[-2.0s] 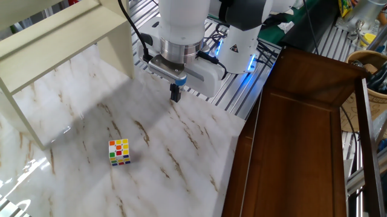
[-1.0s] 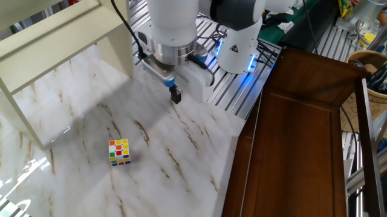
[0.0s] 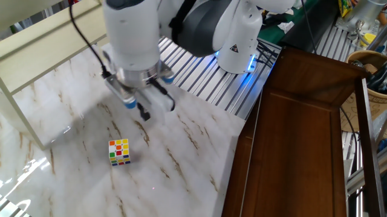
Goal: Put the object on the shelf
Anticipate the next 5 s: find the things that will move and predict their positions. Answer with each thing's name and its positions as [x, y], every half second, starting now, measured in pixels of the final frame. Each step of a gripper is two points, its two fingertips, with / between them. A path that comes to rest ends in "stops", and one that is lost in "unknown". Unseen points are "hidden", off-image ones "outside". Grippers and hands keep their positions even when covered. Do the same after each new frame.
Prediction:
gripper: [148, 116]/[148, 116] [139, 121]/[139, 121] [139, 121]/[139, 121] [139, 121]/[139, 121] [138, 121]/[138, 121] [132, 127]/[132, 127] [131, 135]/[131, 135] [131, 143]/[131, 143] [131, 143]/[131, 143] [131, 143]/[131, 143] [125, 133]/[134, 157]

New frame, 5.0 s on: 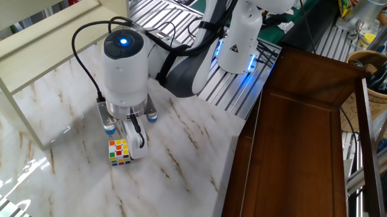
Rubik's cube: [120, 152] [120, 152] [120, 152] [120, 152] [120, 152] [120, 153] [120, 154] [120, 155] [120, 155] [120, 151] [121, 142]
gripper: [126, 133]/[134, 157] [120, 136]/[128, 159] [117, 137]/[125, 161] [117, 139]/[125, 162] [118, 141]/[125, 164] [117, 143]/[125, 166] [117, 143]/[125, 166] [117, 143]/[125, 166] [117, 143]/[125, 166] [118, 145]/[123, 158] [118, 135]/[123, 149]

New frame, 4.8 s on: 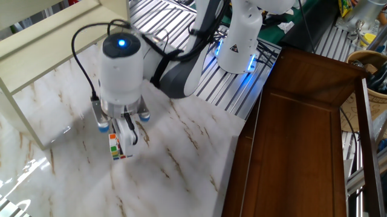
Rubik's cube: [120, 146] [121, 136] [122, 130] [122, 126] [122, 122] [121, 121] [121, 121] [119, 116] [113, 98] [104, 74] [96, 57]
gripper: [118, 138]/[123, 152] [118, 129]/[124, 143] [119, 118]/[126, 133] [119, 116]/[126, 131] [118, 111]/[125, 126] [117, 112]/[123, 127] [117, 112]/[123, 127] [117, 108]/[123, 124] [110, 87]/[117, 103] [98, 64]/[106, 80] [87, 40]/[96, 54]

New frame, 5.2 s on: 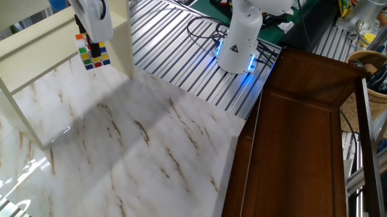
Rubik's cube: [93, 51] [93, 51] [91, 50] [84, 38] [75, 28] [61, 19] [56, 18] [56, 18] [56, 18] [56, 15] [52, 14]
gripper: [87, 40]/[96, 54] [87, 40]/[95, 55] [87, 40]/[93, 55] [82, 29]/[89, 44] [67, 16]/[76, 30] [54, 9]/[65, 21] [48, 8]/[60, 20] [48, 9]/[60, 20] [49, 9]/[59, 20] [49, 5]/[57, 18] [44, 3]/[53, 14]

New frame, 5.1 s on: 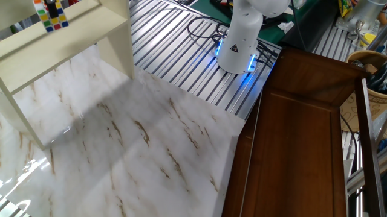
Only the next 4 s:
Rubik's cube: [51, 13] [52, 19] [52, 19] [53, 19] [54, 24] [57, 32] stops
gripper: [44, 5]/[53, 16] [45, 10]/[54, 21] [45, 10]/[54, 21] [45, 10]/[54, 21] [45, 10]/[54, 21] [45, 10]/[54, 21] [42, 7]/[57, 25] stops

